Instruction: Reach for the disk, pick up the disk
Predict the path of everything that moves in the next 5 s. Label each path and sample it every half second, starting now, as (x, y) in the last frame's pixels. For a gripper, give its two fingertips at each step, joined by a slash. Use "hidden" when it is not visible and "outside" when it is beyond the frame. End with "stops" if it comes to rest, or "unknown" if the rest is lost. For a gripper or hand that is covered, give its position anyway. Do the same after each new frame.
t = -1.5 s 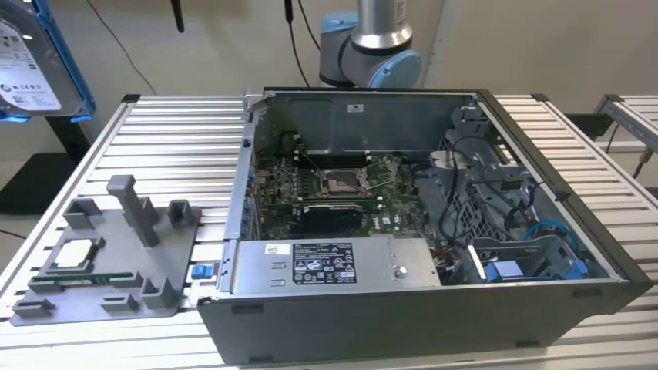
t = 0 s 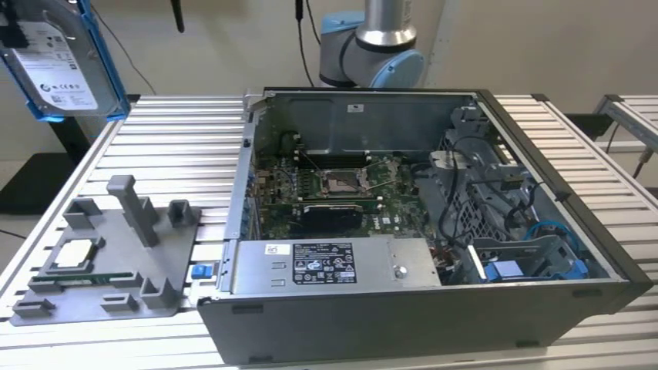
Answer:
hard disk in blue caddy: (56, 54) (75, 54) (95, 54) (115, 54) (135, 53) (154, 53) (173, 53) (192, 53) (212, 53) (230, 52) (248, 52)
gripper: (31, 42)/(31, 42) (53, 43)/(53, 43) (74, 43)/(74, 43) (95, 43)/(95, 43) (116, 43)/(116, 43) (137, 43)/(137, 43) (158, 43)/(158, 43) (179, 43)/(179, 43) (199, 43)/(199, 43) (219, 43)/(219, 43) (238, 44)/(238, 44)

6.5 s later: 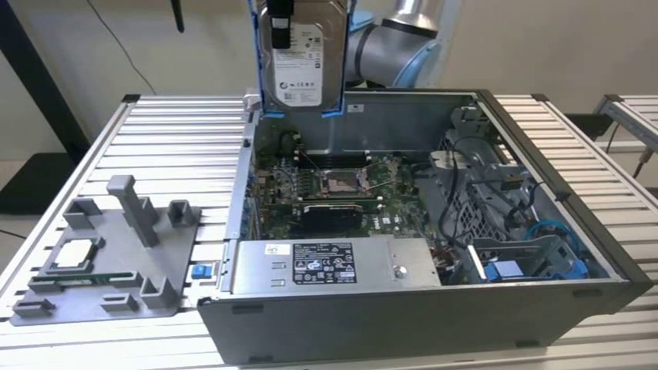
hard disk in blue caddy: (301, 51) (316, 44) (330, 34) (348, 31) (367, 30) (387, 30) (405, 30) (420, 29) (435, 27) (450, 22) (469, 21)
gripper: (288, 44)/(288, 44) (298, 40)/(298, 40) (312, 24)/(312, 24) (331, 20)/(331, 20) (350, 20)/(350, 20) (369, 20)/(369, 20) (387, 21)/(387, 21) (406, 21)/(406, 21) (424, 19)/(424, 19) (439, 9)/(439, 9) (459, 10)/(459, 10)

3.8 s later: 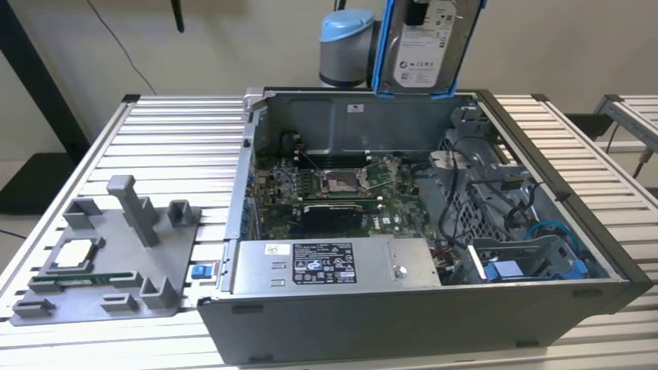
hard disk in blue caddy: (430, 29) (444, 24) (461, 21) (481, 21) (496, 22) (506, 23) (508, 25) (509, 27) (511, 29) (512, 31) (516, 35)
gripper: (417, 21)/(417, 21) (433, 11)/(433, 11) (451, 10)/(451, 10) (470, 10)/(470, 10) (490, 12)/(490, 12) (494, 12)/(494, 12) (495, 14)/(495, 14) (497, 17)/(497, 17) (499, 19)/(499, 19) (501, 21)/(501, 21) (504, 24)/(504, 24)

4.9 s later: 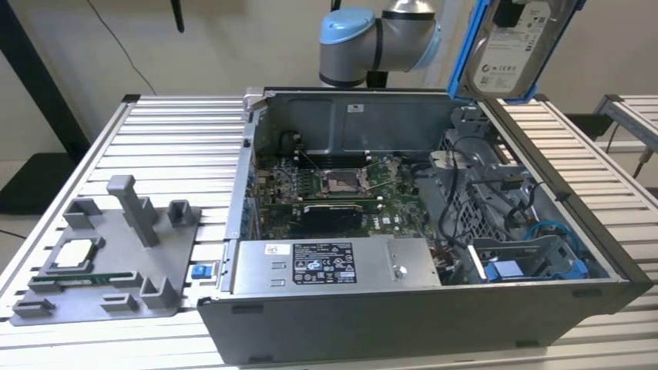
hard disk in blue caddy: (515, 34) (518, 37) (522, 40) (526, 43) (533, 49) (539, 55) (546, 61) (553, 70) (561, 78) (568, 87) (575, 97)
gripper: (503, 23)/(503, 23) (506, 26)/(506, 26) (509, 28)/(509, 28) (512, 31)/(512, 31) (516, 36)/(516, 36) (522, 43)/(522, 43) (527, 49)/(527, 49) (534, 55)/(534, 55) (541, 63)/(541, 63) (551, 72)/(551, 72) (562, 85)/(562, 85)

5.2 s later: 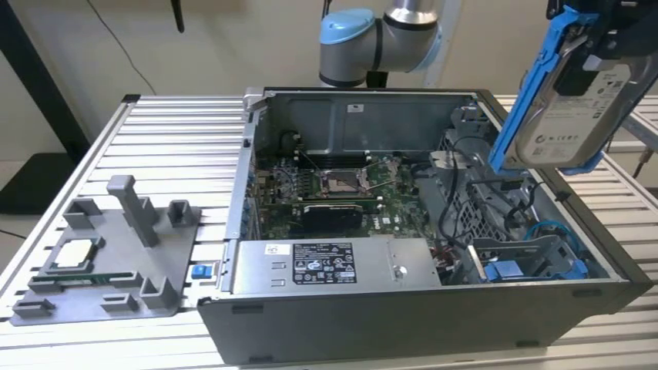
hard disk in blue caddy: (578, 101) (584, 110) (586, 117) (585, 123) (585, 124) (584, 125) (583, 128) (583, 132) (585, 142) (588, 151) (591, 161)
gripper: (565, 90)/(565, 90) (569, 99)/(569, 99) (571, 108)/(571, 108) (569, 112)/(569, 112) (569, 112)/(569, 112) (569, 114)/(569, 114) (567, 118)/(567, 118) (567, 119)/(567, 119) (565, 123)/(565, 123) (569, 136)/(569, 136) (576, 150)/(576, 150)

